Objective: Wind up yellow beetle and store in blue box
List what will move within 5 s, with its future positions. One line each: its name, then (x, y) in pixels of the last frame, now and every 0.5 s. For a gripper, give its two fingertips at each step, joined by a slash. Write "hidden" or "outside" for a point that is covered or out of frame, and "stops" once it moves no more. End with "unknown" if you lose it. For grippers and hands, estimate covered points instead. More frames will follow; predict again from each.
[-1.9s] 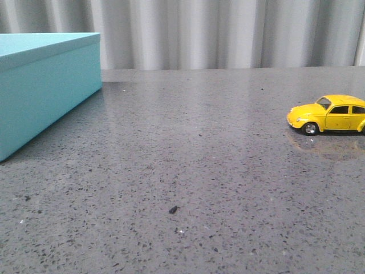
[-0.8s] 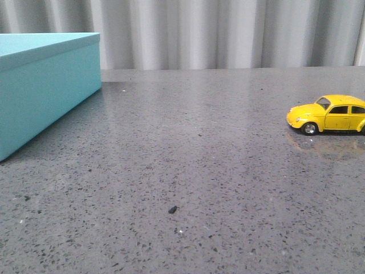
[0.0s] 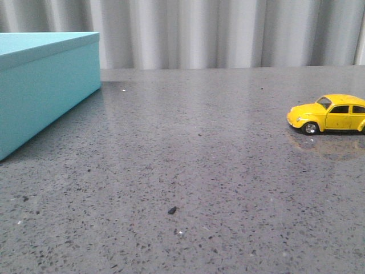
yellow toy beetle car: (332, 115) (332, 115) (332, 115) (332, 115) (331, 115) (330, 114) (328, 114) (331, 114) (340, 113) (363, 113) (338, 112)
right gripper: outside outside outside (357, 78)/(362, 77) (352, 83)/(356, 82) (345, 90)/(348, 89) (339, 98)/(341, 95) (342, 97)/(344, 95) (344, 97)/(347, 95) outside outside

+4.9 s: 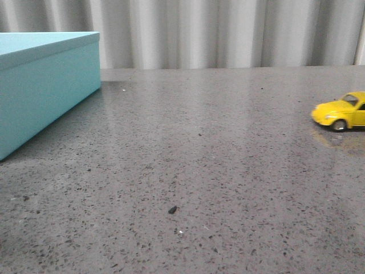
yellow toy beetle car: (357, 111) (245, 114) (154, 116) (124, 117) (122, 117) (121, 118) (121, 118) (123, 118) (116, 48) hidden hidden
left gripper: outside outside outside outside (86, 43)/(93, 31) (101, 84)/(108, 59) (116, 129)/(121, 95) (123, 138)/(126, 112) (119, 60)/(121, 46) outside outside

